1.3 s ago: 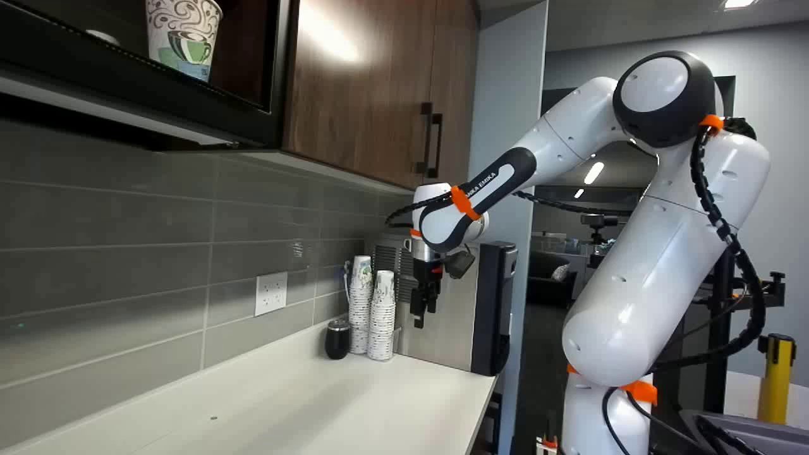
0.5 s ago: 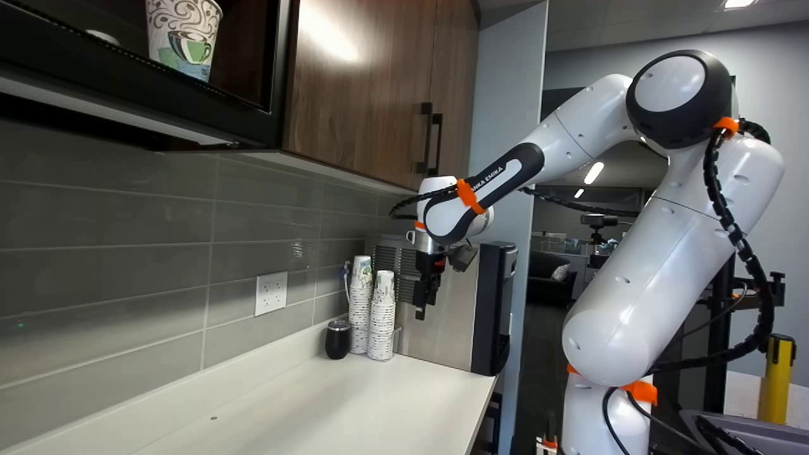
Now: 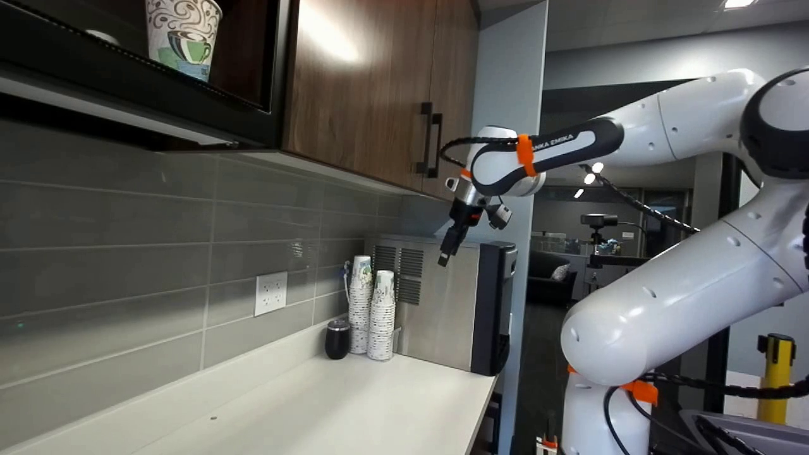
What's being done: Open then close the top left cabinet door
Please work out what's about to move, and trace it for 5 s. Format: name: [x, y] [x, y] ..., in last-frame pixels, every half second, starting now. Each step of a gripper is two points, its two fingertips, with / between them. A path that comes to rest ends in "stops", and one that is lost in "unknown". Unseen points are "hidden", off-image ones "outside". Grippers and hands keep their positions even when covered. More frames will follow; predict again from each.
gripper: [451, 256]/[442, 266] [464, 198]/[455, 206] [468, 158]/[457, 163] [456, 136]/[446, 138] [448, 135]/[438, 135] [438, 138]/[430, 136] [430, 140]/[422, 139] [424, 142]/[420, 142] [424, 143]/[422, 142] [427, 143]/[425, 142] [437, 142]/[435, 142]

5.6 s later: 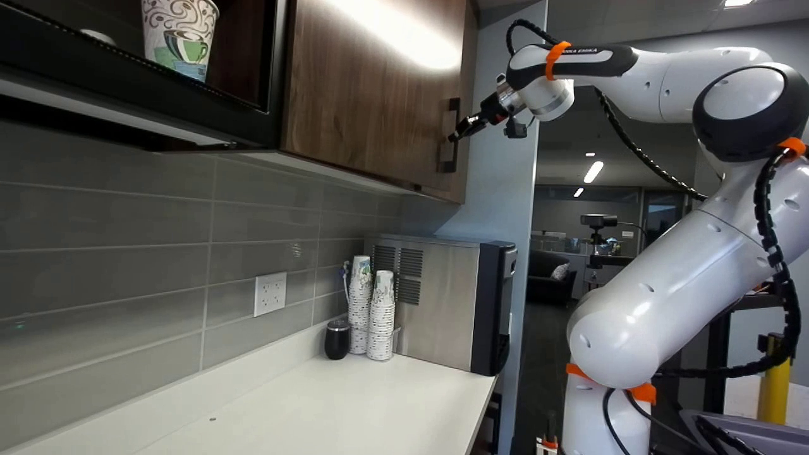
brown wooden cabinet door: [377, 85] [386, 85] [397, 85] [409, 85] [414, 85] [420, 85] [423, 85] [424, 85] [423, 85] [420, 85] [413, 85]
gripper: [452, 141]/[450, 141] [466, 143]/[464, 144] [480, 146]/[479, 148] [500, 143]/[498, 145] [515, 139]/[513, 142] [521, 137]/[520, 140] [525, 136]/[523, 139] [525, 136]/[524, 139] [524, 136]/[522, 139] [520, 137]/[519, 140] [508, 139]/[507, 141]

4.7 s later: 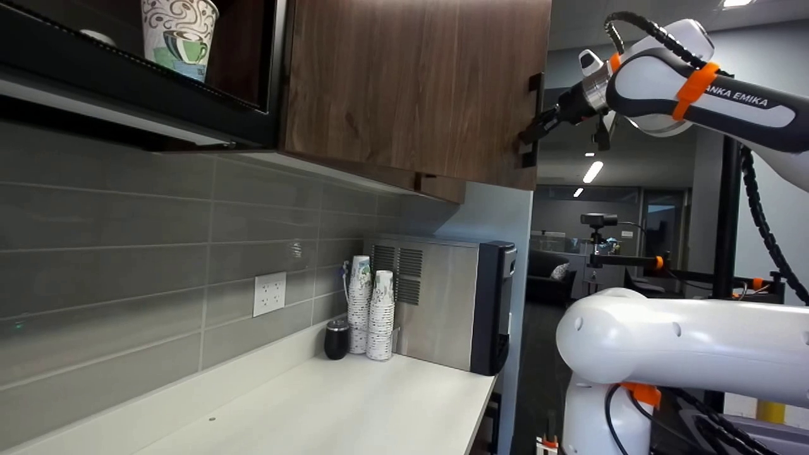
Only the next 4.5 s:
brown wooden cabinet door: [420, 85] [410, 85] [401, 85] [390, 85] [380, 85] [373, 85] [368, 85] stops
gripper: [517, 138]/[515, 140] [503, 140]/[501, 142] [483, 144]/[481, 145] [463, 147]/[461, 147] [448, 148]/[445, 148] [435, 148]/[432, 149] [426, 148]/[423, 149] [425, 148]/[415, 149] [436, 141]/[420, 141] [443, 133]/[431, 133]

